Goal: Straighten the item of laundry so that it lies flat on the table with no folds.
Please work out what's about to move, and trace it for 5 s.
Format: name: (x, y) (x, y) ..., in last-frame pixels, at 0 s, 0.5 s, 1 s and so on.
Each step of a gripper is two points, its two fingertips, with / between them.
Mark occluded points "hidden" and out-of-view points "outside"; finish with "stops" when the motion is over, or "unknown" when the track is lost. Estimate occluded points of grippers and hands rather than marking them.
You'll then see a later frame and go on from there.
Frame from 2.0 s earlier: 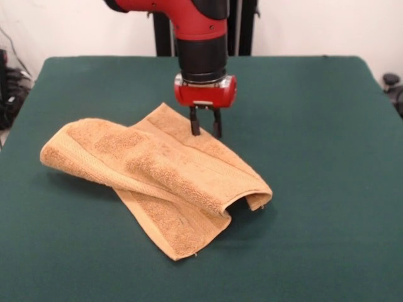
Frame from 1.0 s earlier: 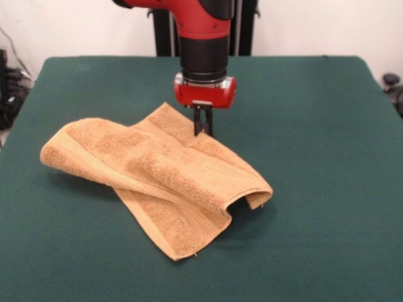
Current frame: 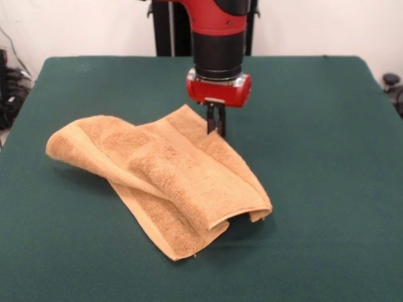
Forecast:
orange towel: (170, 172) (182, 173) (191, 175) (199, 177) (207, 179) (222, 181) (241, 184) (257, 185) (265, 187) stops
gripper: (213, 137)/(213, 137) (240, 127)/(240, 127) (255, 126)/(255, 126) (266, 128)/(266, 128) (275, 129)/(275, 129) (302, 126)/(302, 126) (333, 125)/(333, 125) (360, 125)/(360, 125) (359, 126)/(359, 126) (345, 144)/(341, 144) (352, 149)/(328, 146)

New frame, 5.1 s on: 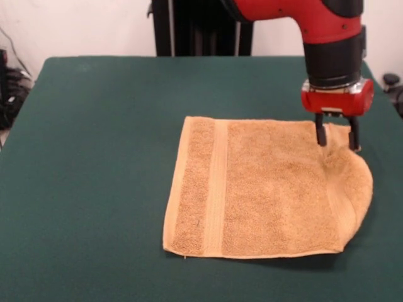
orange towel: (266, 188) (260, 189) (256, 189) stops
gripper: (351, 150)/(328, 147) (323, 161)/(301, 157) (247, 159)/(228, 155) (133, 161)/(119, 155) (102, 166)/(87, 159) (115, 168)/(99, 162) (129, 177)/(112, 171) (128, 180)/(112, 174) (177, 182)/(159, 174) (255, 171)/(232, 164) (249, 178)/(227, 169)

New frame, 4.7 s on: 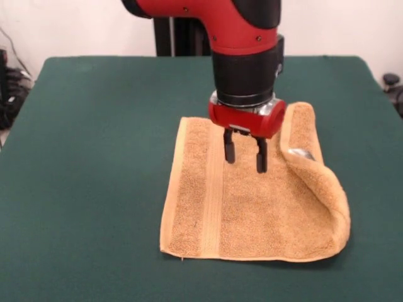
gripper: (257, 172)/(234, 164) (242, 186)/(221, 177) (241, 200)/(220, 190) (240, 201)/(220, 190) (240, 201)/(220, 190) (240, 201)/(220, 190) (241, 201)/(221, 189) (247, 198)/(226, 187) (275, 182)/(252, 172) (276, 185)/(252, 174) (271, 198)/(249, 187)

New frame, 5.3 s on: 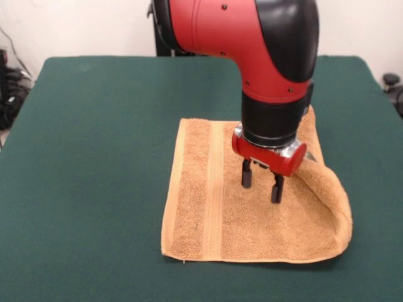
gripper: (270, 203)/(249, 191) (270, 205)/(249, 193) (272, 206)/(250, 193) (275, 206)/(253, 193) (276, 207)/(255, 194) (282, 206)/(261, 194) (323, 195)/(297, 183) (341, 153)/(313, 142) (340, 154)/(310, 142) (320, 182)/(292, 169) (260, 225)/(233, 212)

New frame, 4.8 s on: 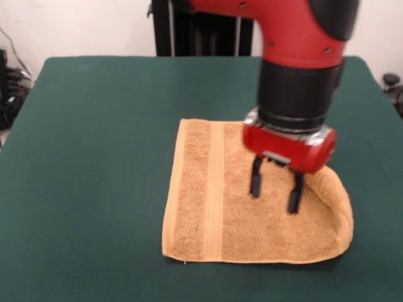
gripper: (295, 208)/(267, 195) (246, 227)/(220, 214) (262, 224)/(234, 212) (264, 216)/(236, 203) (195, 210)/(172, 195) (144, 199)/(127, 183) (158, 190)/(140, 175) (219, 193)/(197, 179) (271, 195)/(247, 182) (260, 208)/(237, 195) (260, 231)/(238, 217)

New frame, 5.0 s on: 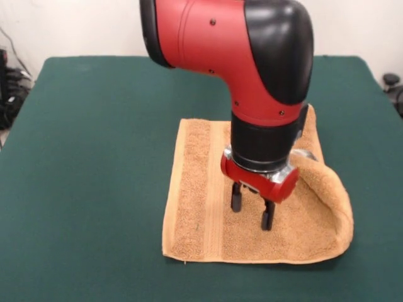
orange towel: (258, 192) (259, 196) (262, 198) (263, 199) (263, 199) (263, 199) (263, 199) (263, 199) (263, 199) (267, 197) (277, 194)
gripper: (260, 230)/(238, 216) (267, 237)/(244, 223) (273, 240)/(250, 226) (292, 235)/(268, 221) (322, 205)/(295, 192) (321, 210)/(293, 197) (316, 227)/(288, 213) (308, 234)/(283, 220) (321, 226)/(297, 212) (340, 222)/(316, 208) (362, 220)/(339, 205)

